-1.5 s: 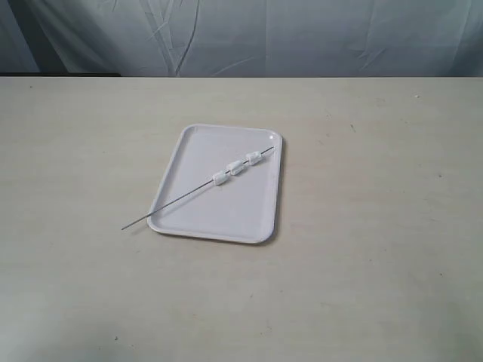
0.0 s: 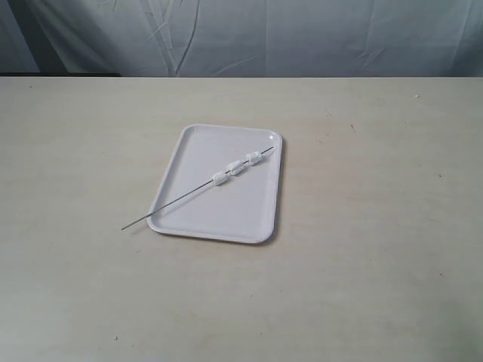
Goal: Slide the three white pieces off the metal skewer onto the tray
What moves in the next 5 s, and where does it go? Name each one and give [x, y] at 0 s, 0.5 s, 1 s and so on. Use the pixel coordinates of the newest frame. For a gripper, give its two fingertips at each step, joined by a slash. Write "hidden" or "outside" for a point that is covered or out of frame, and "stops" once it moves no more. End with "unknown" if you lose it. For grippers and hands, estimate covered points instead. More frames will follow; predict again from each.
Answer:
robot's left gripper: outside outside [6, 98]/[6, 98] [55, 125]/[55, 125] [87, 126]/[87, 126] outside [82, 156]/[82, 156] outside [72, 220]/[72, 220] [120, 186]/[120, 186] [144, 187]/[155, 197]
robot's right gripper: outside outside outside outside outside outside [425, 108]/[425, 108] [388, 81]/[388, 81] [363, 92]/[363, 92] [313, 163]/[315, 162] [282, 173]/[294, 169]

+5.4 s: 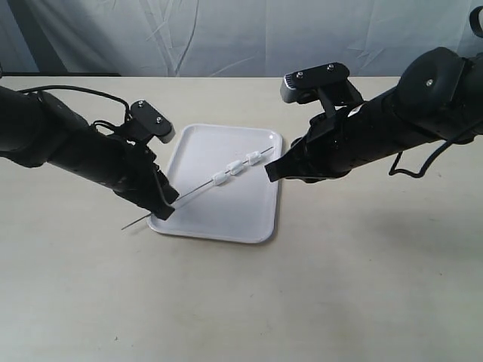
metal skewer: [198, 189] [197, 188] [197, 188] [191, 197] [183, 205] [180, 196] [179, 212] [176, 229] [178, 226] [157, 202] [153, 199]
small white piece: [254, 158] [254, 158] [254, 158] [245, 160] [230, 155] [220, 127] [219, 142] [219, 159] [222, 155] [188, 136] [180, 131]
small white piece: [236, 167] [236, 167] [236, 167] [229, 170] [218, 167] [210, 145] [209, 159] [208, 177] [211, 173] [180, 153] [173, 148]
small white piece: [220, 178] [219, 178] [219, 178] [214, 182] [206, 181] [200, 163] [199, 177] [198, 195] [200, 192] [173, 170] [167, 165]
robot's left gripper: [165, 190]/[176, 201] [170, 193]/[180, 204] [168, 196]/[178, 208] [178, 208]/[179, 208] [176, 227]/[177, 227] [179, 210]/[180, 209] [184, 214]/[185, 213] [175, 246]/[176, 245] [178, 240]/[179, 240] [157, 222]/[158, 222] [158, 211]/[158, 210]
robot's right gripper: [282, 172]/[293, 168] [278, 173]/[297, 166] [278, 171]/[297, 164] [279, 171]/[297, 163] [267, 139]/[283, 143] [231, 175]/[245, 179] [232, 152]/[241, 160] [230, 151]/[243, 162] [218, 137]/[232, 149] [219, 140]/[235, 155] [205, 131]/[221, 147]

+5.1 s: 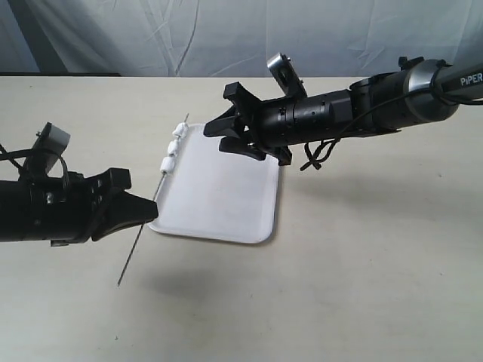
metal skewer: [153, 200] [166, 198] [168, 198] [167, 210] [149, 270] [150, 248] [151, 226] [152, 204] [152, 204] [152, 204] [150, 209]
small white piece: [180, 130] [201, 124] [203, 124] [207, 129] [220, 128] [207, 144] [194, 159] [182, 174] stops
small white piece: [174, 148] [192, 143] [195, 143] [195, 152] [179, 209] [178, 189] [178, 168] [177, 148] [175, 149] stops
small white piece: [168, 164] [184, 161] [186, 161] [186, 170] [171, 229] [171, 208] [171, 187] [171, 166] [168, 170] [166, 171] [165, 176]
robot's left gripper: [157, 211]/[158, 210] [170, 210]/[171, 209] [172, 210]/[172, 209] [170, 221]/[171, 220] [153, 283]/[154, 282] [142, 225]/[143, 224] [149, 217]/[150, 216] [157, 218]/[158, 217] stops
robot's right gripper: [202, 130]/[218, 146] [190, 122]/[205, 139] [192, 122]/[207, 139] [195, 127]/[203, 135] [209, 127]/[217, 133] [191, 127]/[208, 143] [173, 135]/[189, 151] [166, 133]/[182, 151] [156, 146]/[171, 161] [159, 152]/[174, 166] [161, 155]/[170, 164]

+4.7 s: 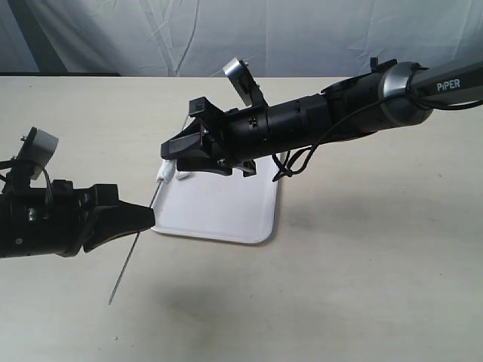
metal skewer: [152, 204] [149, 213] [146, 221] [132, 246] [128, 219] [148, 193] [160, 188] [159, 191] [160, 193] [161, 192] [161, 211]
small white piece: [173, 152] [175, 153] [177, 154] [184, 156] [189, 170] stops
small white piece: [166, 171] [164, 179] [162, 188] [147, 207] [140, 187] [158, 167] [172, 160] [175, 161] [174, 161] [174, 160] [178, 158]
robot's left gripper: [155, 218]/[156, 217] [155, 218]/[156, 217] [153, 225]/[153, 224] [142, 289]/[143, 289] [135, 229]/[136, 228] [153, 204]/[153, 203] [167, 199]/[168, 198] [163, 206]/[164, 206] [166, 205]/[167, 204] [167, 204]/[168, 204] [169, 208]/[170, 207]
robot's right gripper: [159, 152]/[174, 166] [161, 157]/[169, 163] [168, 156]/[176, 161] [189, 123]/[197, 127] [164, 142]/[186, 158] [159, 145]/[181, 163] [163, 163]/[183, 175] [166, 162]/[181, 172] [164, 163]/[179, 173] [163, 162]/[179, 172] [167, 163]/[175, 169]

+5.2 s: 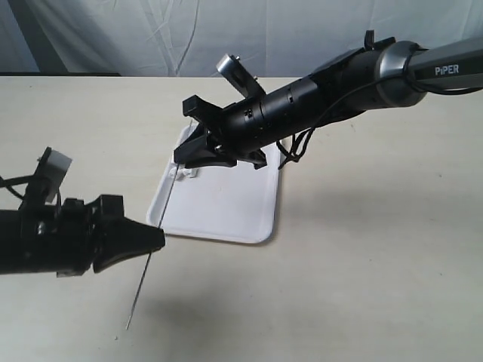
metal skewer: [160, 224] [145, 248] [139, 230] [178, 197] [234, 197] [259, 200] stops
small white piece: [180, 157] [196, 168] [203, 173] [201, 172] hidden [197, 171] stops
robot's left gripper: [166, 237]/[166, 236] [156, 294]/[157, 293] [144, 226]/[145, 225] [168, 204]/[168, 203] [218, 209]/[224, 205] [210, 159]/[210, 159] [103, 152]/[103, 152] [19, 116]/[19, 116] outside outside outside
robot's right gripper: [173, 158]/[181, 163] [198, 143]/[206, 146] [184, 152]/[211, 161] [178, 99]/[208, 107] [178, 117]/[208, 119] [233, 68]/[266, 59] [312, 67]/[335, 60] [357, 102]/[382, 92] [451, 106]/[453, 106] outside outside

